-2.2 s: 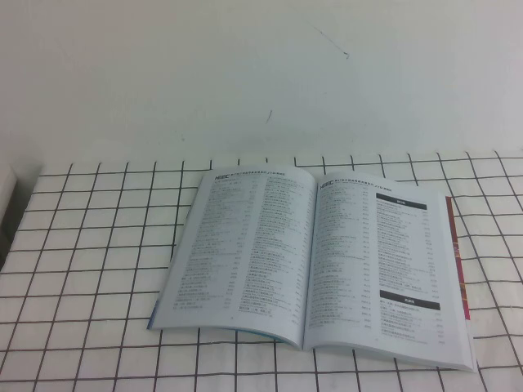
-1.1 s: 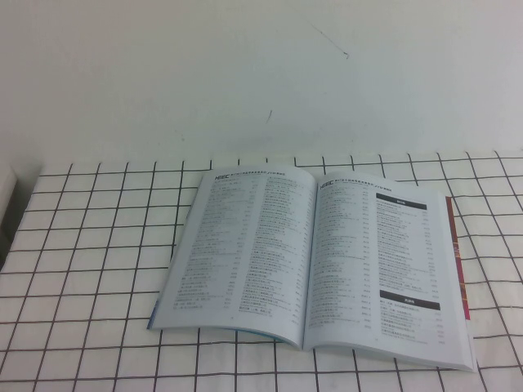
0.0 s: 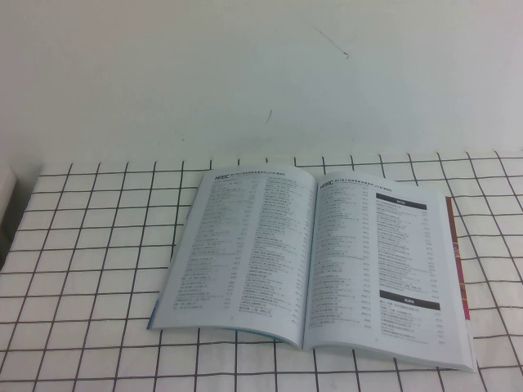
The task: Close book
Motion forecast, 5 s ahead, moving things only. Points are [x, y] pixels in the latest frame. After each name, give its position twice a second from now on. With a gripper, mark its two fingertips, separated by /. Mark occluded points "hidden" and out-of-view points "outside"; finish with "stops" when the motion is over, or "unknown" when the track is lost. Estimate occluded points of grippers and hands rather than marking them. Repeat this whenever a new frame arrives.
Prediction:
left gripper: outside outside outside outside outside outside outside outside outside [164, 222]/[164, 229] [172, 231]/[172, 237]

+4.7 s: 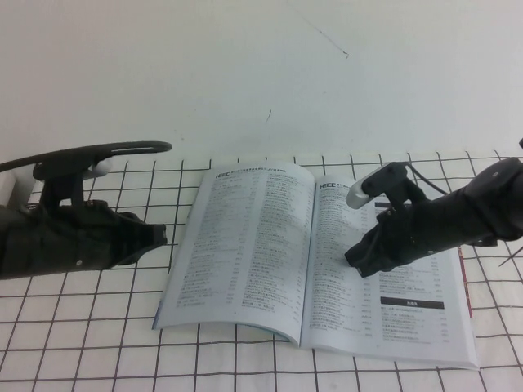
white paperback catalogue book: [315, 262] [311, 261] [321, 259] [351, 258] [368, 253] [380, 266] [387, 274] stops
left gripper: [166, 231]/[166, 238] [176, 231]/[176, 237] [203, 235]/[203, 240] [257, 244]/[257, 250] [303, 197]/[303, 203] [295, 148]/[294, 153] [237, 118]/[237, 124] [116, 164]/[120, 169] [44, 230]/[52, 233] [30, 227]/[40, 230] [30, 228]/[40, 231]

